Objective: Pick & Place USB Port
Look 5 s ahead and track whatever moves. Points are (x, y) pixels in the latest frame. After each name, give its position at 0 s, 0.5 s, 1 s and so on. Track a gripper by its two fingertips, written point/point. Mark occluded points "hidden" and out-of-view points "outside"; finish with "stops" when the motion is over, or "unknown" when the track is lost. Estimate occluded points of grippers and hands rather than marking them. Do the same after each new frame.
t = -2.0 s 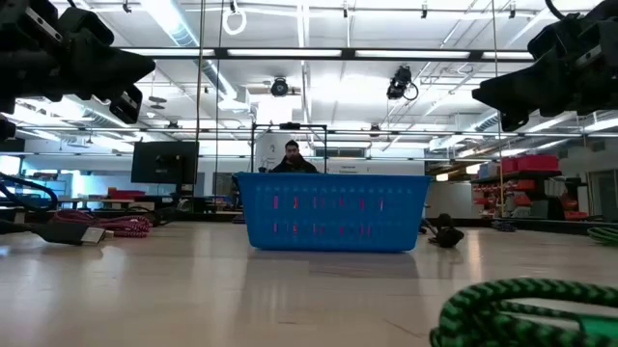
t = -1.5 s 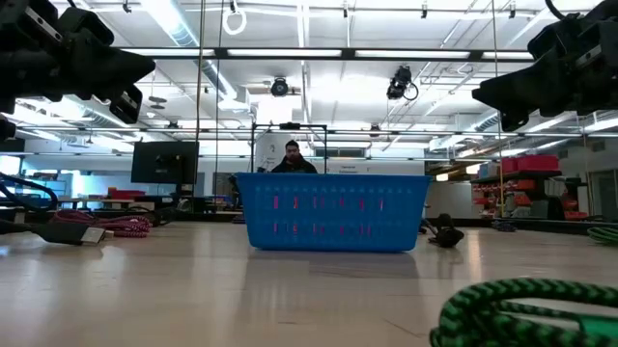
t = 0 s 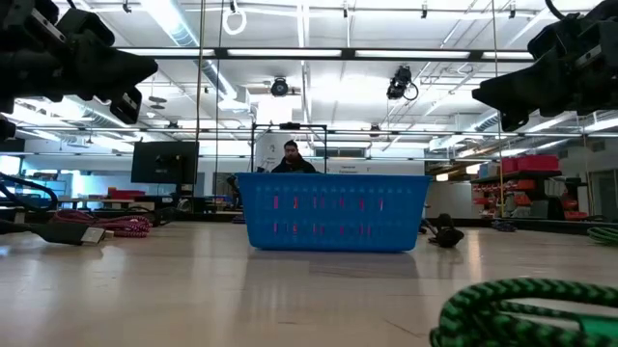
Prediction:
black coiled USB cable: (150, 216) (150, 216) (150, 216) (150, 216) (150, 216) (149, 216) (165, 175) (209, 72) (269, 48) (322, 115) (329, 141)
robot's left gripper: (158, 70)/(157, 68) (166, 77)/(165, 75) (167, 115)/(167, 114) (166, 158)/(168, 158) (147, 205)/(153, 210) (144, 222)/(151, 225) (164, 213)/(164, 213) (269, 68)/(269, 67) (335, 27)/(335, 26) (355, 106)/(355, 105) (358, 151)/(360, 150)
robot's right gripper: (479, 88)/(472, 95) (473, 76)/(467, 83) (474, 36)/(471, 45) (460, 66)/(457, 75) (461, 61)/(456, 70) (461, 61)/(456, 70) (457, 71)/(453, 80) (448, 98)/(448, 105) stops

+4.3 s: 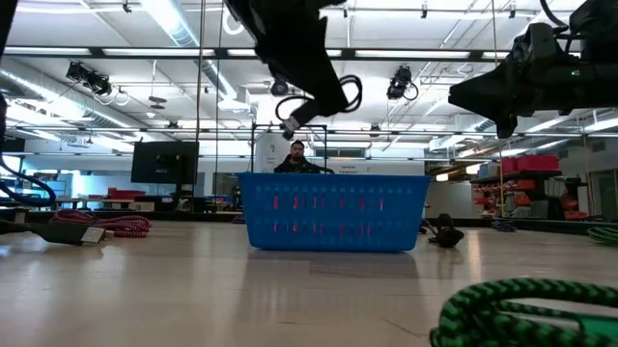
black coiled USB cable: (320, 105) (326, 131) (342, 167) (360, 197) stops
black USB cable with long plug: (29, 232) (29, 232) (29, 232) (29, 232) (29, 232) (29, 232) (32, 236) (36, 235) (126, 129) (252, 31) (317, 59)
robot's left gripper: (344, 106)/(344, 105) (361, 139)/(361, 139) (356, 153)/(360, 151) (351, 139)/(357, 137) (146, 141)/(136, 141) (2, 131)/outside outside outside (96, 136)/(94, 136) (259, 32)/(259, 31) (318, 85)/(318, 83)

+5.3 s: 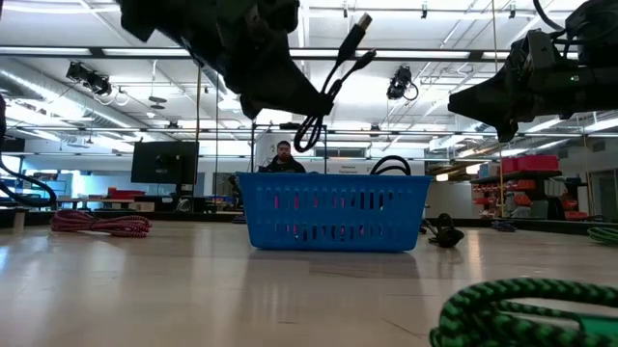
black USB cable with long plug: (329, 88) (331, 138) (342, 176) (347, 189) stops
robot's left gripper: (324, 112)/(325, 110) (320, 167)/(321, 166) (316, 186)/(320, 181) (329, 170)/(337, 159) (322, 72)/(327, 60) (267, 40)/(269, 30) (249, 66)/(250, 57) (248, 61)/(248, 51) stops
robot's right gripper: (448, 100)/(447, 107) (447, 103)/(447, 110) (447, 105)/(447, 111) (447, 105)/(447, 112) (418, 34)/(418, 40) (399, 121)/(398, 122) (396, 159)/(399, 156) (402, 191)/(407, 188) (400, 205)/(407, 203) (404, 224)/(412, 222) (402, 236)/(403, 236)

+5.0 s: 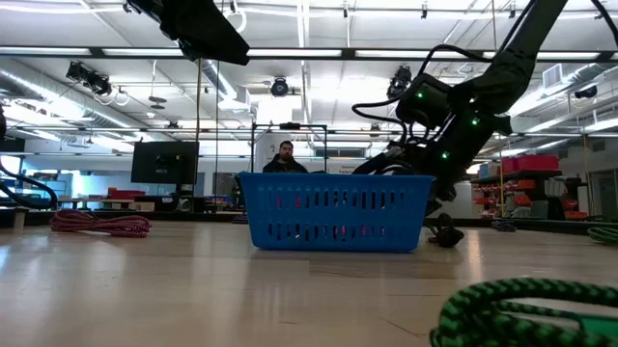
black cable with red strap: hidden hidden (361, 45) (365, 78) (355, 87) (342, 101) (334, 123) (333, 153) (334, 189) (334, 196) (334, 196)
robot's right gripper: (402, 236)/(403, 236) (385, 158)/(386, 158) (386, 61)/(387, 63) (409, 98)/(409, 100) (398, 105)/(398, 108) (380, 110)/(381, 112) (371, 146)/(372, 147) (375, 162)/(376, 163) (372, 161)/(375, 165) (375, 145)/(378, 146) (472, 145)/(477, 138)

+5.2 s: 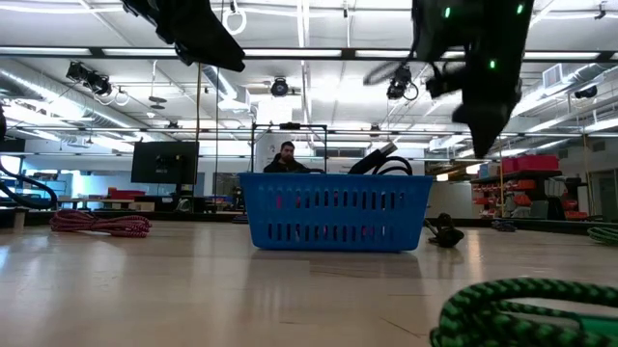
dark purple bundled cable: (503, 227) (503, 227) (503, 227) (503, 227) (504, 227) (450, 185) (383, 134) (329, 93) hidden hidden (320, 8)
robot's left gripper: (244, 68)/(243, 58) (239, 73)/(238, 63) (238, 74)/(237, 64) (237, 75)/(237, 65) (237, 75)/(236, 64) (237, 74)/(236, 64) (241, 73)/(244, 63) (269, 29)/(275, 13) outside outside (285, 5)/outside
robot's right gripper: (481, 161)/(486, 152) (516, 211)/(522, 200) (497, 219)/(507, 208) (506, 233)/(517, 224) (513, 239)/(517, 236) (517, 225)/(517, 225) (414, 157)/(414, 157) (345, 50)/(345, 50) outside outside (336, 0)/(336, 0)

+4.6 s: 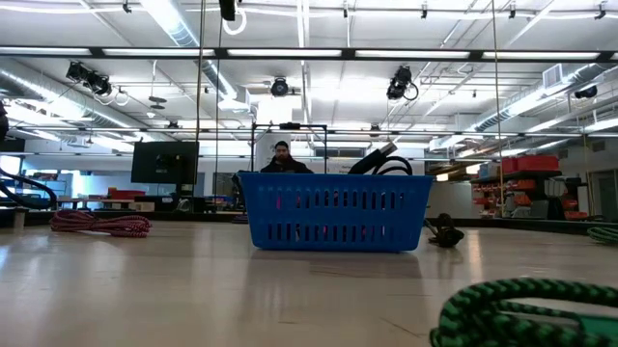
dark purple bundled cable: hidden (320, 8) (313, 53) (322, 131) (328, 160) (331, 170) (331, 172) (331, 178) (331, 183) stops
robot's left gripper: outside (284, 6)/outside (283, 10)/outside (283, 11)/outside (282, 15)/outside (281, 16)/outside (281, 18)/(287, 2) (279, 24)/(285, 10) (245, 107)/(253, 107) (244, 191)/(249, 195) (265, 203)/(263, 210)
robot's right gripper: outside (344, 13)/(344, 13) (366, 45)/(366, 45) (368, 120)/(368, 120) (372, 152)/(372, 152) (372, 161)/(372, 161) (371, 164)/(371, 165) (361, 155)/(363, 160) (329, 91)/(332, 102) (330, 89)/(332, 102) (333, 87)/(334, 100)

